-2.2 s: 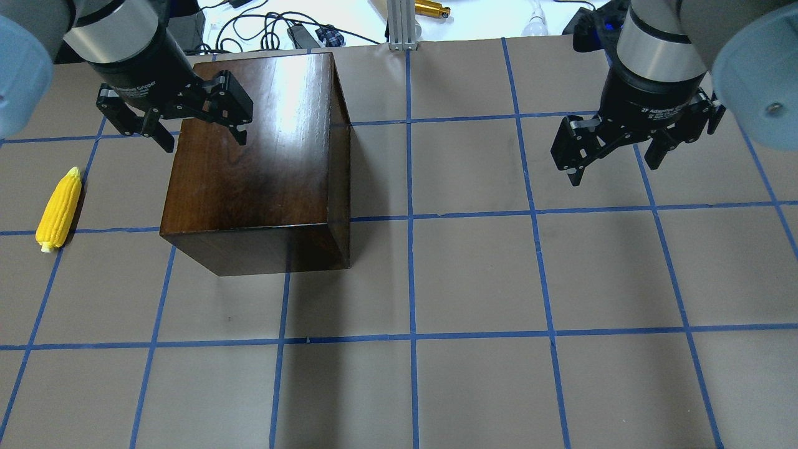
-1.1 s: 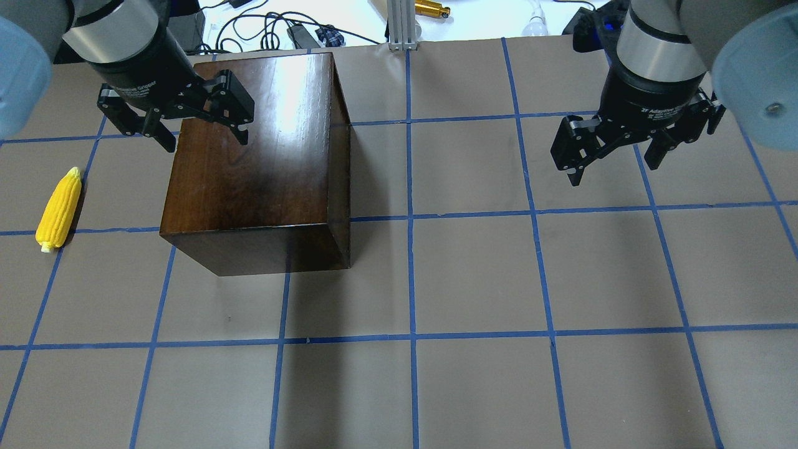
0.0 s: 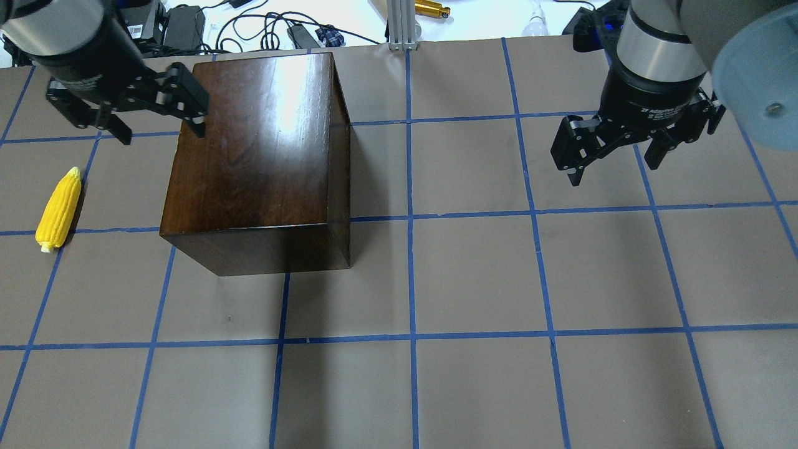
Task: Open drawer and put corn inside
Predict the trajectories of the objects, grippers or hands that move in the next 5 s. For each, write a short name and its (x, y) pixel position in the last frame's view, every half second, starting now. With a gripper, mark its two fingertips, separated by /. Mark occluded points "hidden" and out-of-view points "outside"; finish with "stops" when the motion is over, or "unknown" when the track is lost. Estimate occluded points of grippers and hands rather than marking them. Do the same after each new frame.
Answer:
robot's left gripper: (119, 138)/(186, 129) (20, 148)/(85, 138) (11, 161)/(68, 155) (55, 173)/(104, 168) (86, 174)/(129, 166) (131, 169)/(167, 157) (145, 169)/(180, 158) (152, 175)/(186, 164) (156, 180)/(190, 169) (152, 180)/(185, 169) (140, 181)/(172, 169)

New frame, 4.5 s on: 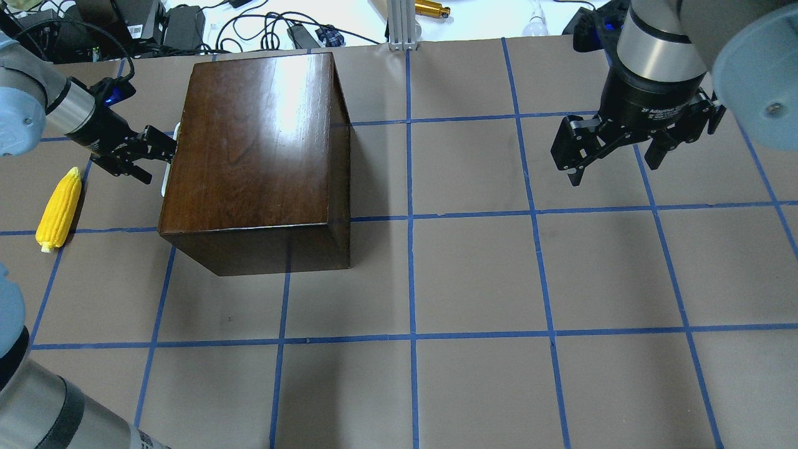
wooden drawer with pale interior: (233, 162) (219, 163) (202, 165) (185, 166) (174, 167) stops
robot's left gripper: (152, 180)/(185, 169) (139, 181)/(172, 169) (117, 185)/(149, 174) (101, 186)/(133, 175) (87, 190)/(119, 178) (82, 191)/(113, 178) (61, 179)/(96, 168) (28, 174)/(69, 170) (27, 182)/(68, 181) (40, 198)/(78, 199) (52, 207)/(88, 207)

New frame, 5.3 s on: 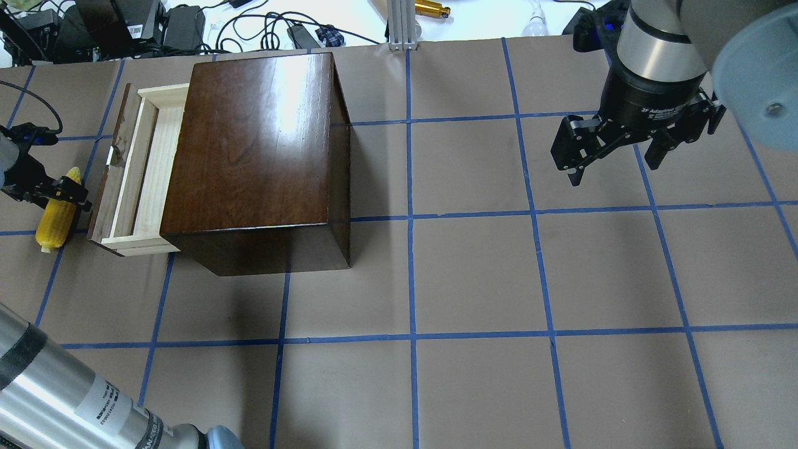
yellow corn cob: (59, 210) (52, 206) (49, 205) (46, 202) (35, 189) (46, 158) (90, 138) (124, 138) (135, 144) (144, 151) (152, 157)
robot's left gripper: (53, 207)/(88, 208) (65, 209)/(81, 209) (72, 209)/(74, 209) (72, 209)/(74, 209) (57, 197)/(59, 197) (70, 164)/(73, 164) (114, 144)/(116, 144) (150, 146)/(152, 146) (144, 149)/(162, 146) (123, 144)/(168, 138) (116, 132)/(166, 125)

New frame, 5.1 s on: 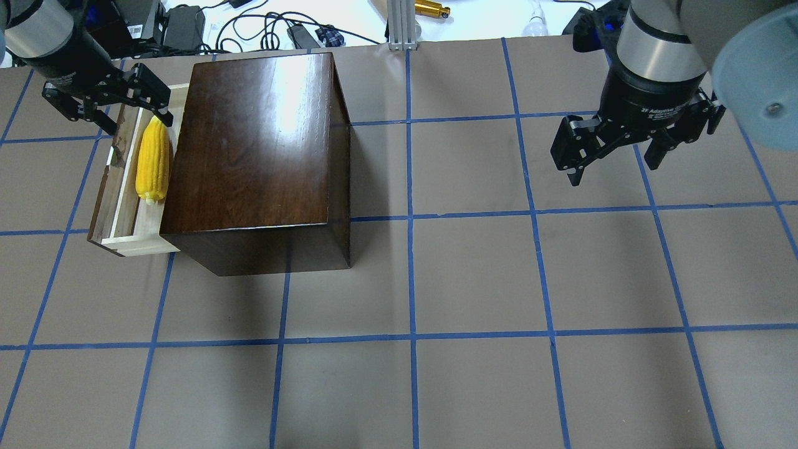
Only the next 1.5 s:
robot's left gripper: (119, 131)/(171, 122) (169, 132)/(228, 122) (191, 148)/(253, 140) (191, 154)/(254, 145)

